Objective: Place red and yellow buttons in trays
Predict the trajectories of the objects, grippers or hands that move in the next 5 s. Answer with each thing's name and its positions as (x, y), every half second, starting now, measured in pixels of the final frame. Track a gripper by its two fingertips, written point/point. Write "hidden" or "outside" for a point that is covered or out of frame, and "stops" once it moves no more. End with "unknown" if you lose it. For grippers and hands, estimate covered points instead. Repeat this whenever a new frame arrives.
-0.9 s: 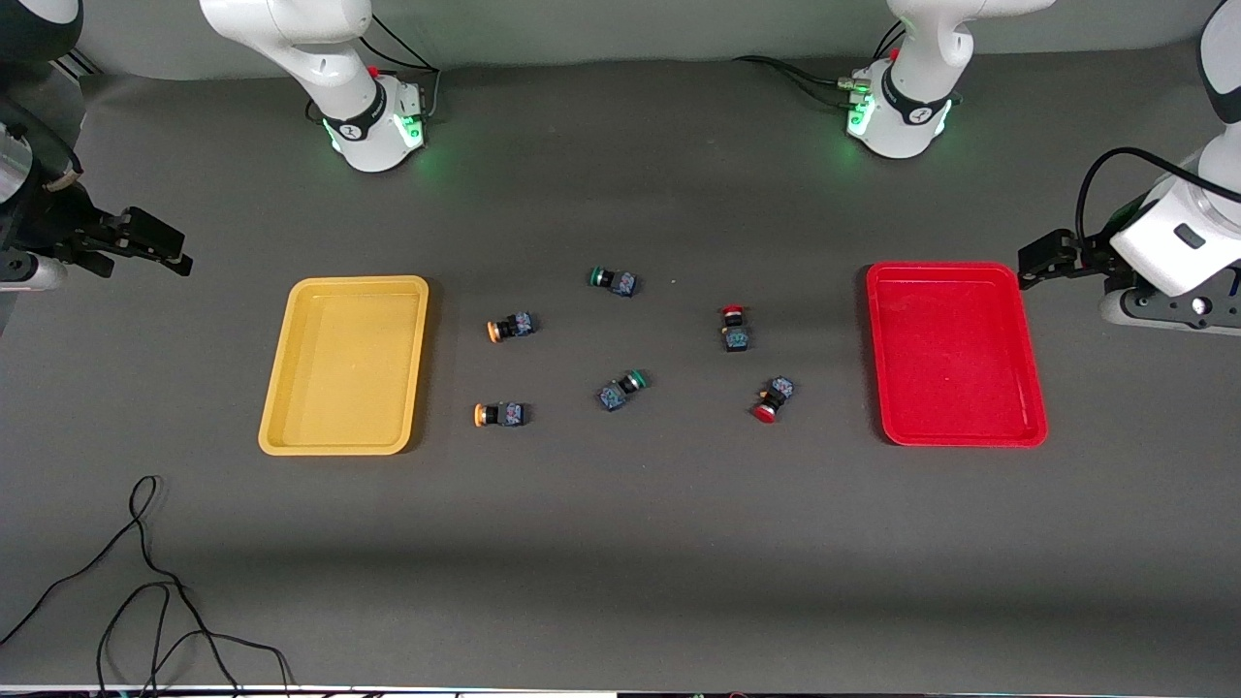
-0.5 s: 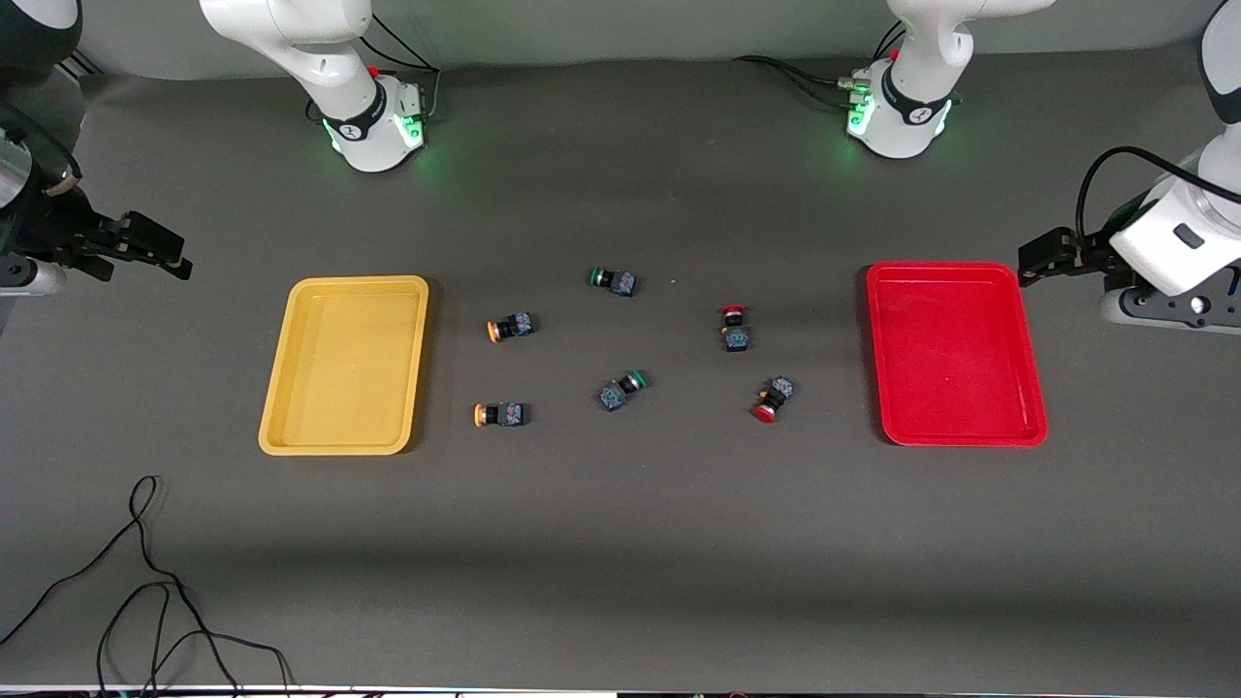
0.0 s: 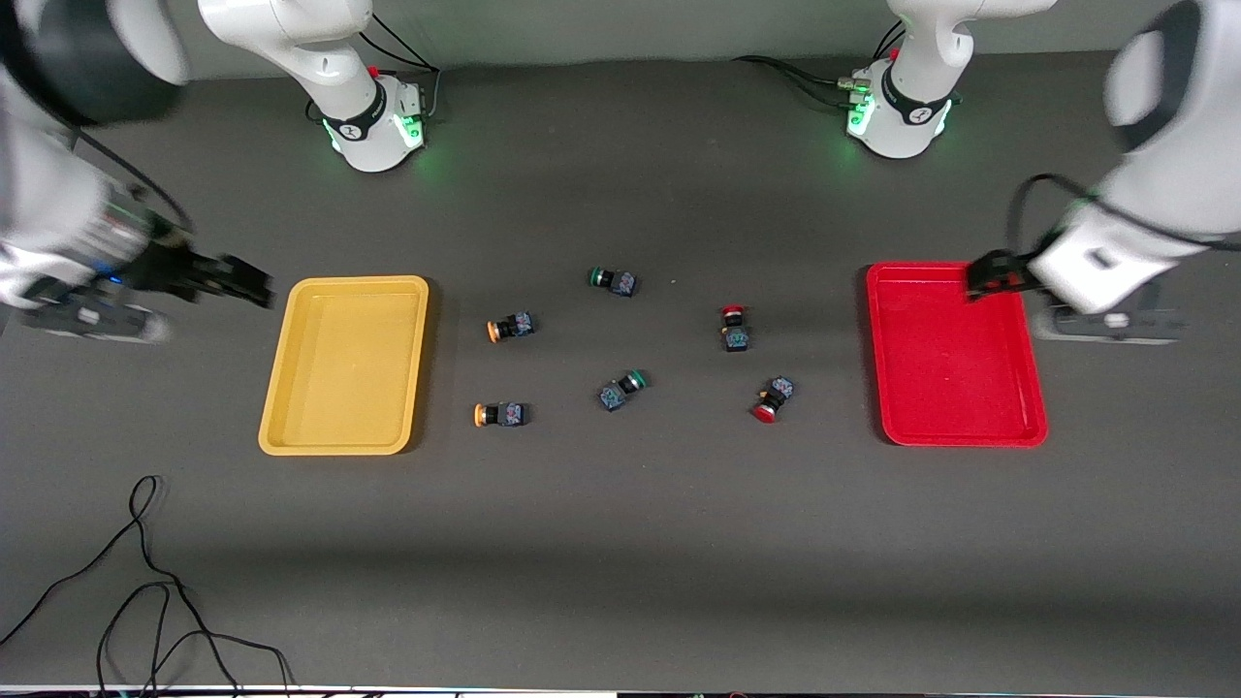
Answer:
yellow-capped push button: (510, 328) (510, 328) (510, 328) (510, 328) (508, 331) (440, 330) (370, 328) (348, 328) (349, 328) hidden (349, 328)
red-capped push button: (735, 328) (735, 328) (735, 328) hidden hidden hidden (915, 318) (958, 339) (925, 349) (923, 349) hidden
robot's left gripper: (966, 297)/(1040, 300) (786, 274)/(852, 273) (724, 302)/(782, 301) (710, 326)/(760, 323) (715, 335)/(750, 332) (732, 346)/(754, 343) (820, 331)/(847, 327) (954, 345)/(979, 344) (908, 353)/(938, 353) (941, 354)/(1002, 354) (817, 366)/(877, 366)
robot's right gripper: (205, 297)/(272, 303) (389, 324)/(440, 351) (470, 322)/(506, 354) (489, 312)/(522, 345) (502, 324)/(517, 339) (445, 320)/(461, 335) (345, 325)/(362, 339) (332, 325)/(352, 342) (356, 348)/(390, 383) (467, 391)/(491, 437) (483, 401)/(503, 445)

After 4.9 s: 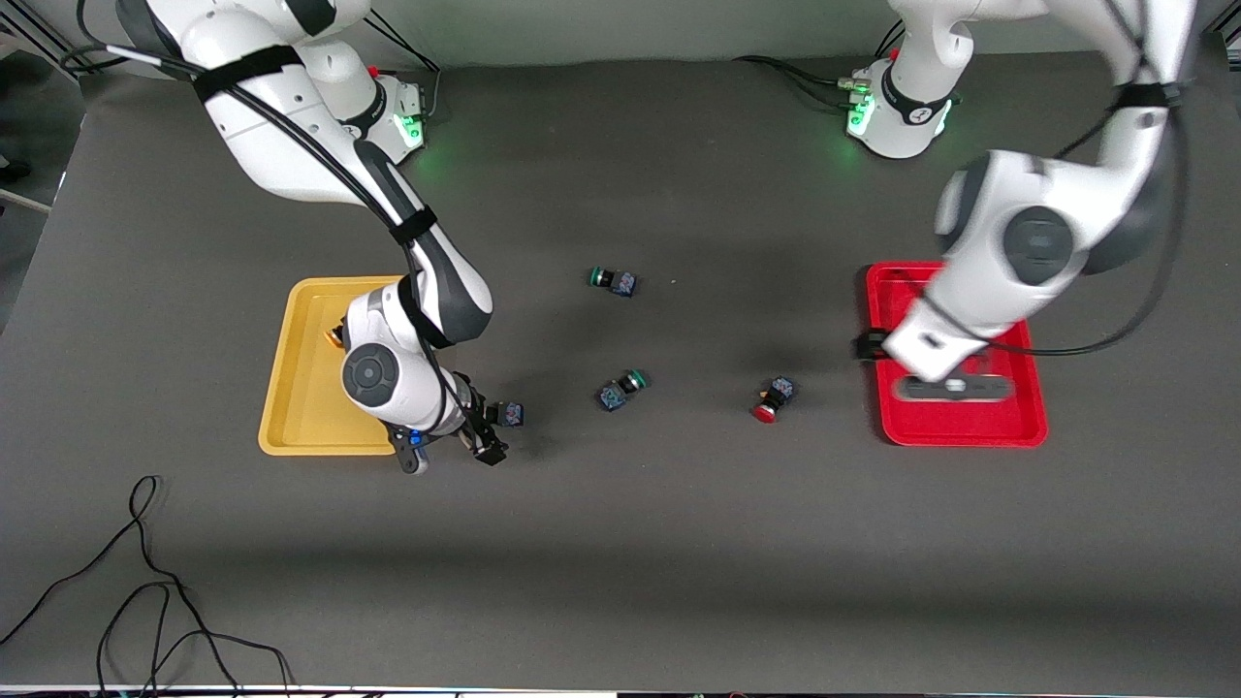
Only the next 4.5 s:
yellow-capped push button: (498, 415) (498, 415) (498, 415) (437, 398) (359, 377) stops
red-capped push button: (774, 399) (774, 399) hidden hidden hidden hidden (991, 359) stops
robot's left gripper: (867, 362)/(929, 361) (764, 387)/(818, 390) (751, 391)/(797, 397) (767, 402)/(794, 402) (893, 374)/(926, 368) (1051, 360)/(1080, 358) (977, 355)/(1010, 355) (1045, 348)/(1107, 347) (1086, 316)/(1163, 318) (1036, 290)/(1117, 297)
robot's right gripper: (481, 403)/(502, 448) (484, 397)/(504, 441) (495, 403)/(508, 428) (446, 392)/(459, 411) (353, 371)/(367, 386) (334, 370)/(361, 397) (287, 368)/(333, 397) (234, 363)/(293, 378) (170, 348)/(223, 372) (187, 351)/(238, 373)

